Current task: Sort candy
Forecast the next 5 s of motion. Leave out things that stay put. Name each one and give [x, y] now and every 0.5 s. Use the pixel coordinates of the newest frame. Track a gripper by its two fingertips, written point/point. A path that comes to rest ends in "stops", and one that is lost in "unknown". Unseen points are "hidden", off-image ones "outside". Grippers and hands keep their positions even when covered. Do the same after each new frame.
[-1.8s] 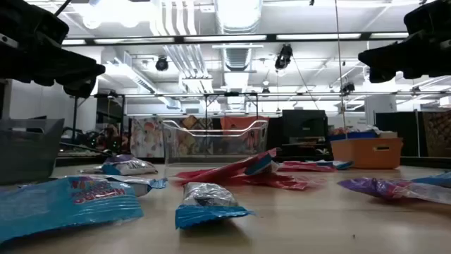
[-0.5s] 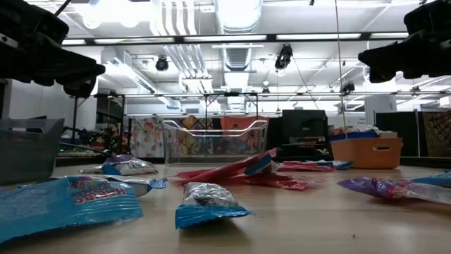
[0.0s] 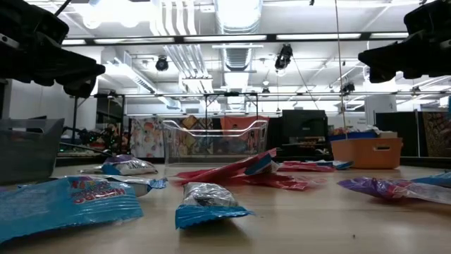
purple candy packet: [123, 162] [123, 162] [123, 162] [123, 162] [123, 162] [123, 162] [123, 162] [142, 129] [174, 91] [206, 99] [200, 128]
robot's left gripper: [102, 69]/[96, 65] outside [121, 0]/outside [114, 107]/[114, 106] [129, 129]/[130, 131] [131, 153]/[130, 157] [127, 167]/[126, 171] [129, 152]/[129, 152] [178, 66]/[178, 66] [199, 114]/[199, 114] [207, 118]/[207, 118]
robot's right gripper: [363, 67]/[360, 68] [354, 72]/[352, 75] [349, 57]/[347, 61] [337, 78]/[337, 80] [333, 83]/[333, 86] [334, 87]/[334, 90] [334, 87]/[334, 89] [334, 87]/[334, 89] [334, 86]/[334, 88] [334, 87]/[335, 90] [338, 100]/[339, 102]

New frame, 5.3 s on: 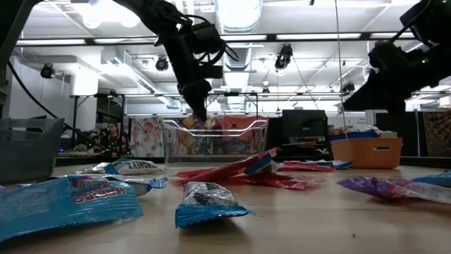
purple candy packet: [204, 124] [199, 147] [197, 160] stops
white and blue Hershey's bar: hidden hidden hidden hidden hidden hidden hidden hidden hidden [440, 176] [384, 129]
robot's left gripper: [201, 119]/[201, 119] [202, 123]/[203, 124] [197, 117]/[200, 119] [208, 77]/[209, 73] [197, 40]/[197, 31] [197, 45]/[199, 40] stops
robot's right gripper: [346, 113]/[347, 115] [345, 111]/[346, 113] [339, 90]/[341, 95] [341, 97]/[343, 99] [353, 97]/[351, 102] [416, 107]/[418, 113] outside outside outside [448, 182]/[450, 183] [381, 134]/[383, 137]

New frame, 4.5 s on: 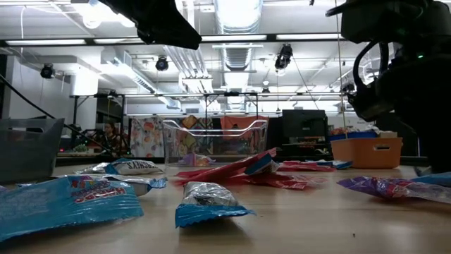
white and blue Hershey's bar: [440, 176] [384, 129] [332, 93] [341, 117] [348, 132] hidden hidden hidden hidden hidden hidden
pink candy packet: [210, 175] [210, 175] [210, 175] [210, 175] [210, 175] [210, 175] [210, 175] [210, 175] [210, 175] [209, 170] [205, 144]
robot's left gripper: [197, 46]/[200, 42] [197, 47]/[200, 41] [196, 49]/[200, 42] [196, 49]/[200, 42] [196, 49]/[200, 42] [195, 49]/[197, 38] [204, 84]/[206, 77] [211, 136]/[214, 136] [208, 172]/[211, 178] [208, 176]/[208, 177] [211, 150]/[211, 151]
robot's right gripper: [448, 182]/[450, 183] [381, 134]/[383, 137] [319, 92]/[321, 94] [343, 122]/[345, 122] [340, 125]/[347, 124] [330, 106]/[338, 109] [341, 72]/[344, 83] [350, 68]/[352, 79] [344, 68]/[346, 79] [340, 81]/[342, 90] [340, 80]/[342, 90]

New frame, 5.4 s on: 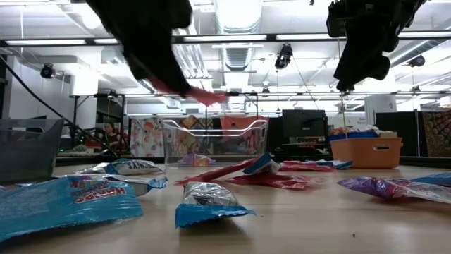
white and blue Hershey's bar: [134, 167] [134, 167] [134, 167] [134, 167] [134, 167] [134, 167] [134, 167] [133, 167] [138, 162] [150, 149] [205, 56]
pink candy packet: [189, 92] [32, 62] [22, 108] [16, 137] stops
robot's left gripper: [179, 91]/[179, 89] outside outside outside [129, 71]/[131, 61] [157, 114]/[163, 110] [149, 151]/[153, 155] [147, 169]/[151, 174] [153, 170]/[153, 171] [169, 145]/[170, 145] [226, 44]/[226, 41]
robot's right gripper: [337, 78]/[339, 88] [335, 79]/[338, 88] [336, 79]/[337, 88] [342, 75]/[342, 86] [391, 47]/[389, 69] [425, 41]/[424, 65] [425, 51]/[427, 72] [423, 53]/[425, 73] [417, 55]/[417, 75] [416, 55]/[414, 75] [349, 54]/[345, 66]

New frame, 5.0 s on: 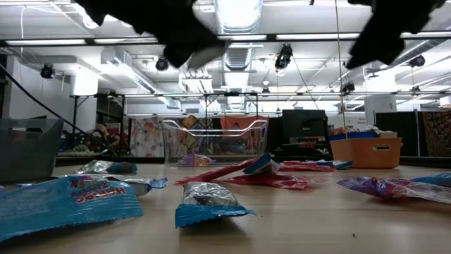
white and blue Hershey's bar: [205, 56] [247, 20] [249, 25] [251, 26] [265, 34] [316, 78] hidden hidden hidden hidden hidden
pink candy packet: [222, 171] [222, 171] [222, 171] [222, 171] [222, 171] [222, 171] [222, 171] [222, 171] [221, 163] [221, 155] [220, 147]
robot's left gripper: [226, 44]/[226, 41] [259, 6]/[259, 3] [262, 12]/[262, 9] [261, 11]/[262, 8] [257, 19]/[261, 4] [227, 53]/[229, 38] [204, 78]/[201, 62] [199, 101]/[191, 86] [218, 161]/[211, 161] [214, 181]/[213, 184] [211, 161]/[210, 162]
robot's right gripper: [349, 54]/[345, 66] [263, 10]/[266, 21] [245, 23]/[251, 34] [247, 33]/[247, 33] [254, 30]/[254, 30] [344, 99]/[345, 99] [368, 108]/[372, 107] [353, 109]/[366, 107] [344, 107]/[356, 107] stops

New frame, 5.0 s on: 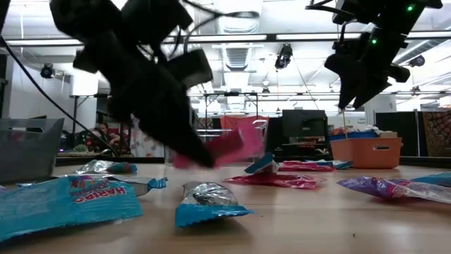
pink candy packet: [220, 147] [135, 87] [20, 94] [8, 103] hidden hidden hidden hidden hidden hidden hidden
white and blue Hershey's bar: hidden hidden hidden hidden hidden hidden hidden hidden hidden [405, 100] [394, 106]
robot's left gripper: [211, 161]/[210, 162] [126, 89]/[126, 88] outside outside outside [118, 23]/[105, 9] [171, 40]/[165, 34] [191, 42]/[189, 36] [192, 42]/[190, 36] [189, 49]/[187, 43] [183, 61]/[181, 54]
robot's right gripper: [342, 107]/[354, 106] [341, 107]/[354, 107] [341, 107]/[354, 107] [342, 107]/[354, 108] [353, 110]/[362, 115] outside outside outside outside [424, 96]/[424, 96] [380, 95]/[380, 95]

